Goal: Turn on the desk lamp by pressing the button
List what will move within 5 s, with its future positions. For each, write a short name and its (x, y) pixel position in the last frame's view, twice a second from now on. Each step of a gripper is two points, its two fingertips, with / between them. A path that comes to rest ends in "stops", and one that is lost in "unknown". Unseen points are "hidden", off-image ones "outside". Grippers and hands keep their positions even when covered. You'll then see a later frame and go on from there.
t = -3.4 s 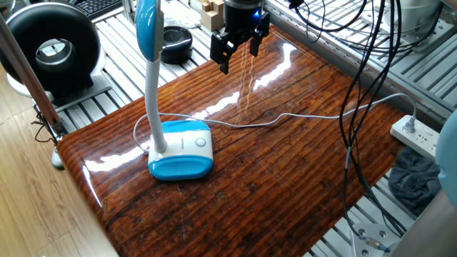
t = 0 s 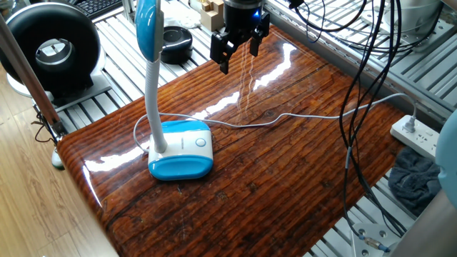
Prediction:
gripper: (225, 71)/(252, 56) (239, 68)/(239, 68) (244, 70)/(244, 70) (241, 72)/(241, 72) (243, 76)/(243, 76) (223, 86)/(223, 85) (208, 90)/(208, 90) (204, 96)/(205, 96) (201, 99)/(201, 99) (205, 101)/(205, 100) (201, 108)/(202, 107)

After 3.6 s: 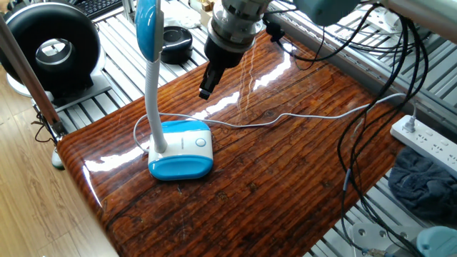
gripper: (204, 97)/(204, 96) (202, 99)/(202, 99) (205, 103)/(205, 102) (200, 108)/(201, 108) (194, 115)/(195, 114) (200, 122)/(200, 121) (201, 126)/(201, 126) (198, 125)/(198, 124) (194, 126)/(195, 126) (196, 133)/(197, 133) (193, 137)/(193, 137)

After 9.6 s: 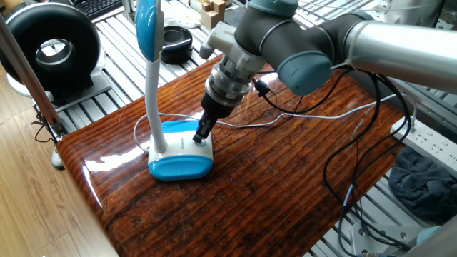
gripper: (197, 140)/(197, 140) (195, 138)/(195, 138) (195, 138)/(195, 138) (198, 138)/(198, 138) (199, 137)/(199, 137) (200, 135)/(200, 135) (202, 135)/(202, 134) (198, 135)/(198, 135) (196, 136)/(196, 136) (196, 141)/(196, 141) (211, 134)/(211, 134)

